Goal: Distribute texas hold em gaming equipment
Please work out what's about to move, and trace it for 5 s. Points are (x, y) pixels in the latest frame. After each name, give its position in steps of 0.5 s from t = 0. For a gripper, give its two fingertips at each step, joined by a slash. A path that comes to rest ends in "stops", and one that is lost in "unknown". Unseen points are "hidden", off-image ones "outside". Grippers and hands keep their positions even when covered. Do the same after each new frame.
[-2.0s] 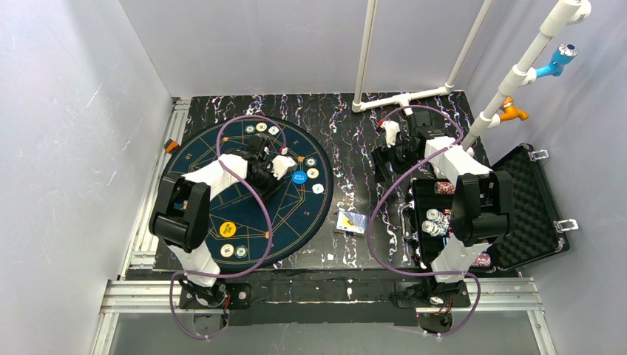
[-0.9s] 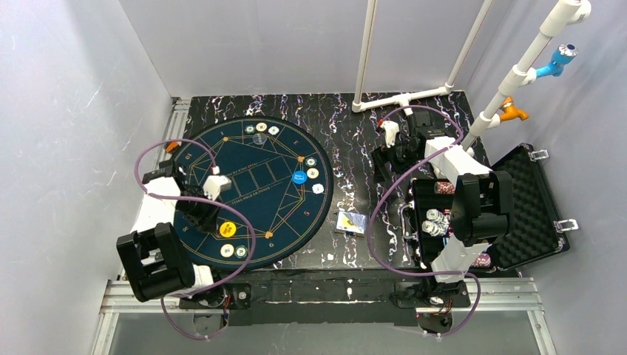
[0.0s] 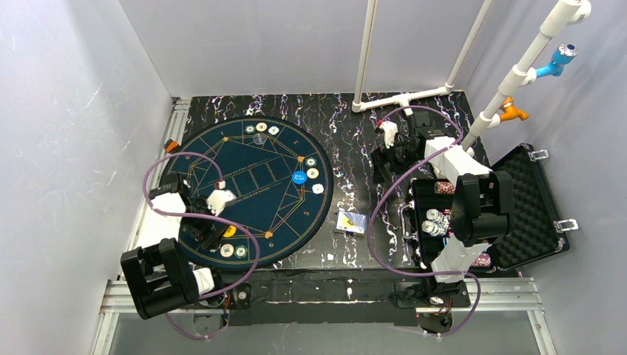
blue and yellow card box: (351, 223) (351, 223) (351, 223) (351, 223) (351, 222) (344, 212) (337, 210) (337, 208) (339, 195) (342, 184) (341, 184)
left gripper: (205, 248)/(218, 247) (204, 201)/(215, 194) (224, 174)/(231, 166) (239, 179)/(246, 172) (266, 195)/(272, 190) (297, 209)/(300, 202) (323, 216)/(327, 208) (327, 211)/(330, 205) (329, 199)/(330, 196) (331, 189)/(332, 186) (331, 189)/(332, 186)
right gripper: (375, 183)/(384, 181) (369, 189)/(383, 189) (344, 224)/(354, 212) (345, 233)/(352, 216) (348, 235)/(353, 217) (342, 225)/(348, 207) (339, 225)/(344, 206) (341, 222)/(347, 204) (346, 186)/(362, 191) (343, 188)/(348, 180) (342, 185)/(346, 180)

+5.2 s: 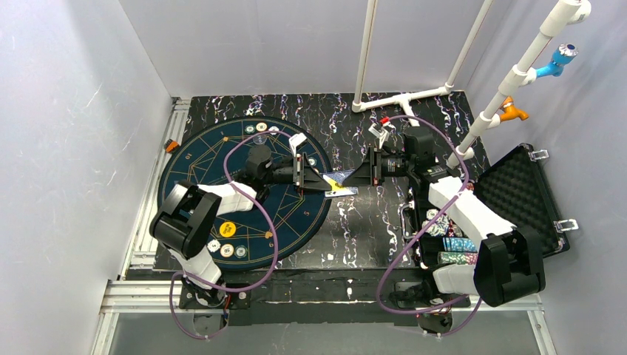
blue and yellow card box: (341, 184) (339, 188) (340, 188) (341, 187) (340, 188) (339, 189) (337, 191) (335, 195) (332, 200) (330, 204) (329, 205)
left gripper: (331, 189)/(332, 186) (334, 192)/(335, 188) (334, 192)/(335, 188) (335, 192)/(336, 188) (335, 192)/(336, 189) (335, 193)/(336, 189) (333, 195)/(334, 192) (331, 198)/(332, 195) (328, 202)/(329, 199) (326, 205)/(327, 201) (324, 207)/(326, 201)
right gripper: (342, 184)/(346, 180) (341, 187)/(344, 183) (341, 188)/(344, 184) (342, 187)/(345, 183) (341, 185)/(344, 181) (341, 185)/(344, 181) (342, 183)/(347, 178) (341, 190)/(347, 181) (337, 206)/(343, 192) (333, 219)/(339, 200) (332, 221)/(338, 201)

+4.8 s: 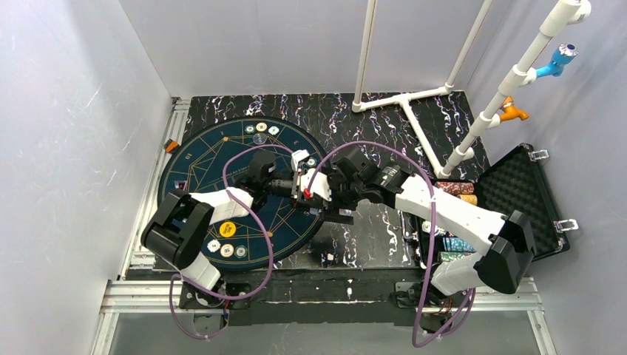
blue-backed playing card: hidden hidden hidden (324, 207) (323, 207) (321, 206) (319, 204) (317, 203) (309, 197) (289, 180) (278, 187)
left gripper: (325, 206)/(326, 202) (322, 209)/(325, 200) (318, 207)/(321, 199) (315, 206)/(318, 200) (313, 204)/(314, 201) (311, 203)/(312, 201) (309, 202)/(310, 200) (310, 202)/(311, 200) (300, 195)/(301, 193) (280, 179)/(281, 177) (269, 186)/(271, 184)

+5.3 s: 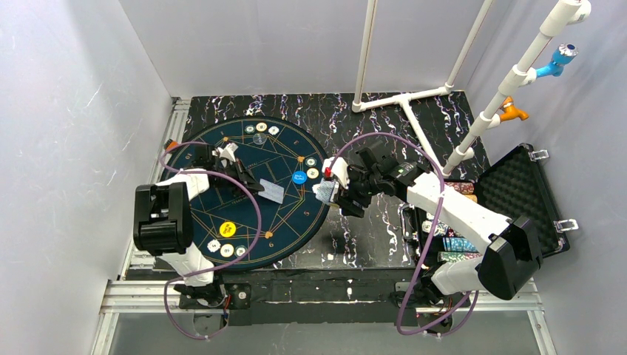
blue-backed playing card: (271, 191) (289, 196) (306, 200) stops
blue-backed playing card: (330, 193) (331, 194) (331, 196) (328, 198) (325, 200) (321, 200) (319, 199) (316, 196) (309, 190) (273, 186) (220, 194)
left gripper: (263, 191)/(265, 189) (279, 192)/(282, 188) (295, 189)/(299, 184) (307, 199)/(310, 193) (317, 207)/(320, 202) (312, 200)/(314, 197) (313, 202)/(314, 200) (309, 195)/(310, 193) (302, 192)/(303, 190) (265, 188)/(266, 186) (213, 196)/(214, 194)

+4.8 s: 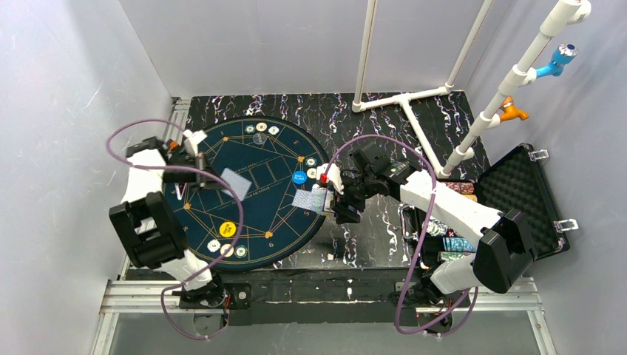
blue-backed playing card: (234, 183) (200, 208) (203, 223) (206, 230) stops
blue-backed playing card: (323, 201) (323, 201) (323, 201) (323, 201) (323, 201) (323, 202) (322, 202) (322, 202) (321, 202) (318, 201) (306, 193)
left gripper: (225, 185)/(226, 183) (195, 212)/(196, 210) (199, 227)/(200, 225) (207, 225)/(211, 221) (225, 199)/(231, 194) (269, 204)/(274, 200) (314, 209)/(317, 205) (317, 208)/(320, 204) (317, 205)/(319, 202) (314, 202)/(315, 200) (300, 195)/(301, 193)

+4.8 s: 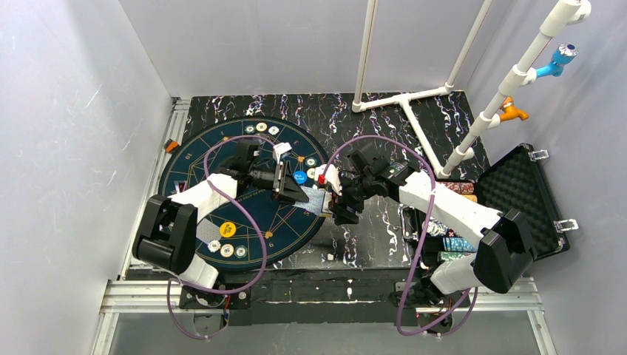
blue-backed playing card: (313, 199) (296, 184) (258, 146) (236, 143) (240, 139) (249, 138) stops
left gripper: (308, 201)/(309, 199) (290, 186)/(291, 184) (254, 150)/(255, 148) (234, 145)/(236, 143) (236, 143)/(239, 141) (244, 140)/(251, 136) (278, 170)/(284, 164) (307, 197)/(311, 191) (312, 206)/(315, 202) (306, 201)/(308, 198) (307, 199)/(308, 196)

